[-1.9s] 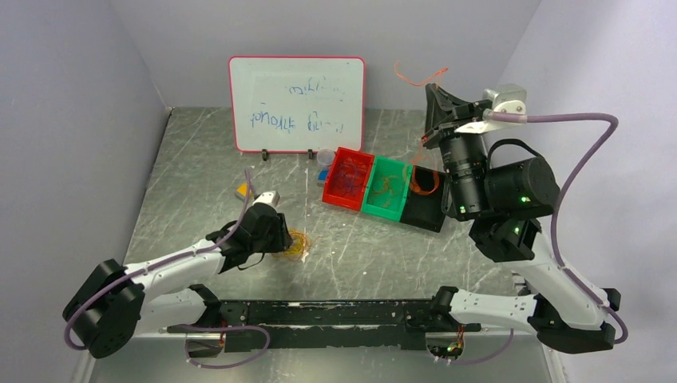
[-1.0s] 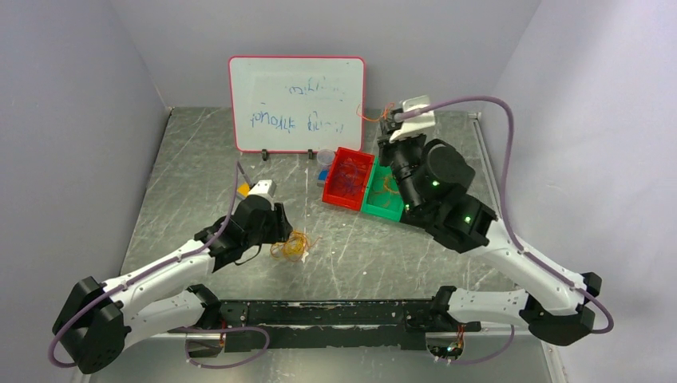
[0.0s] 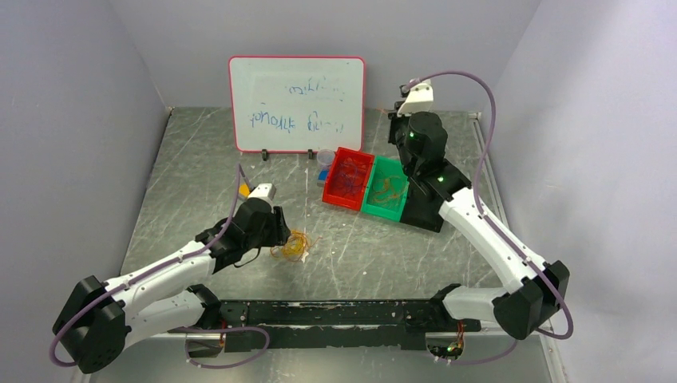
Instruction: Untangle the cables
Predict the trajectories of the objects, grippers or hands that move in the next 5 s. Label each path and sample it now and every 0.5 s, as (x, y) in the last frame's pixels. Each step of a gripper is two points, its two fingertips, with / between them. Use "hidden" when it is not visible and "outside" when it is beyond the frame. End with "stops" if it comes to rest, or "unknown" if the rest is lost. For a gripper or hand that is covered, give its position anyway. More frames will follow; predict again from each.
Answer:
orange cable: (392, 164) (388, 168) (383, 171) (383, 176) (387, 184) (387, 188) stops
robot's right gripper: (397, 112)/(397, 112) (386, 125)/(386, 125) (360, 130)/(360, 130) (369, 132)/(369, 132) (388, 155)/(388, 155) (389, 164)/(389, 164) (391, 170)/(391, 170) (400, 170)/(400, 170) (379, 172)/(379, 172) (378, 173)/(385, 173) (381, 165)/(394, 164)

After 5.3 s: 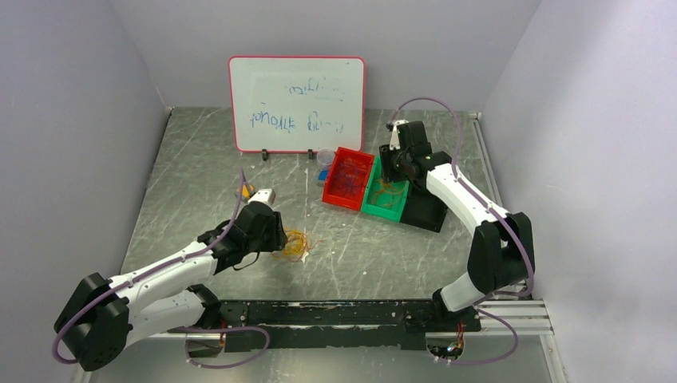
robot's right gripper: (382, 176)/(393, 174) (377, 190)/(388, 187) (376, 188)/(377, 188) (374, 184)/(375, 184) (376, 185)/(380, 185) (382, 167)/(394, 167) (353, 190)/(364, 188) (323, 223)/(333, 220) (311, 235)/(321, 231) (314, 243)/(321, 234) (303, 246)/(305, 232)

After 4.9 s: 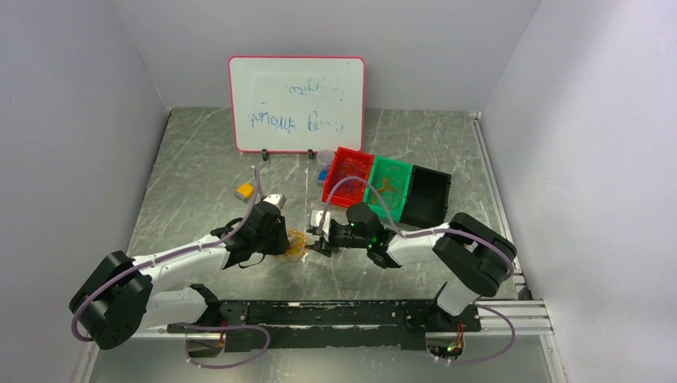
orange cable: (296, 246) (297, 246) (297, 245) (299, 241) (316, 220) (336, 183) (354, 163) (370, 158) (385, 167) (393, 172) (390, 177)
robot's right gripper: (304, 246)/(306, 232) (299, 245)/(299, 235) (299, 241)/(299, 241) (305, 226)/(305, 226) (319, 202)/(319, 202) (341, 159)/(341, 159) (364, 144)/(364, 144) (391, 132)/(391, 132) (403, 143)/(403, 143) (406, 147)/(406, 147) (405, 153)/(405, 153)

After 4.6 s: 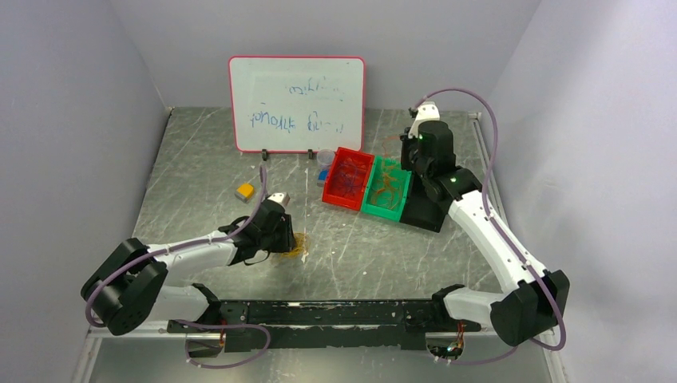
orange cable: (390, 172) (390, 179) (389, 184) (387, 189) stops
robot's right gripper: (405, 149)/(405, 149) (403, 156)/(403, 156) (399, 168)/(399, 168) (401, 178)/(401, 178) (393, 186)/(393, 186) (386, 185)/(392, 184) (386, 168)/(404, 166) (385, 175)/(402, 172) (375, 180)/(394, 178) (376, 168)/(393, 169) (391, 166)/(400, 170)

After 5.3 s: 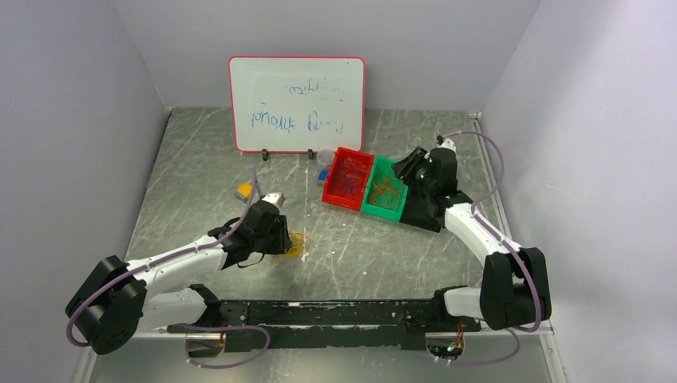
robot's left gripper: (284, 244)/(291, 245) (284, 246)/(291, 246) (284, 246)/(291, 246) (284, 246)/(291, 246) (284, 246)/(291, 246) (283, 248)/(290, 248) (283, 248)/(290, 249) (283, 248)/(290, 249) (284, 246)/(290, 246) (287, 240)/(288, 240) (307, 231)/(307, 231)
robot's right gripper: (394, 165)/(401, 170) (380, 179)/(387, 179) (377, 191)/(384, 191) (377, 190)/(380, 190) (371, 189)/(372, 189) (379, 194)/(379, 194) (382, 192)/(382, 192) (375, 177)/(384, 176) (369, 174)/(379, 172) (339, 197)/(350, 195) (357, 190)/(368, 190)

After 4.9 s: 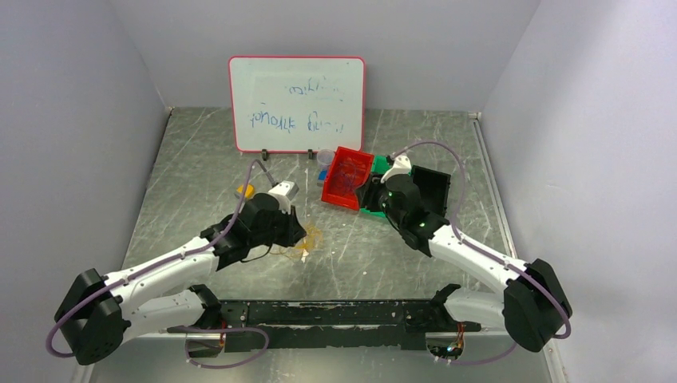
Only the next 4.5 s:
yellow cable: (304, 240) (305, 242) (305, 242) (303, 240) (303, 239) (303, 239) (321, 226) (338, 213) (344, 199) (325, 184)
robot's left gripper: (305, 233)/(305, 233) (306, 235)/(306, 235) (306, 233)/(306, 233) (305, 229)/(305, 229) (304, 229)/(304, 229) (300, 227)/(300, 227) (284, 227)/(284, 227) (265, 224)/(265, 224) (258, 225)/(258, 225) (200, 179)/(200, 179)
robot's right gripper: (356, 189)/(368, 189) (337, 212)/(347, 206) (319, 227)/(326, 223) (318, 233)/(328, 231) (316, 237)/(322, 237) (325, 234)/(325, 234) (353, 213)/(353, 213) (395, 182)/(395, 182) (414, 168)/(414, 168) (415, 150)/(415, 150)

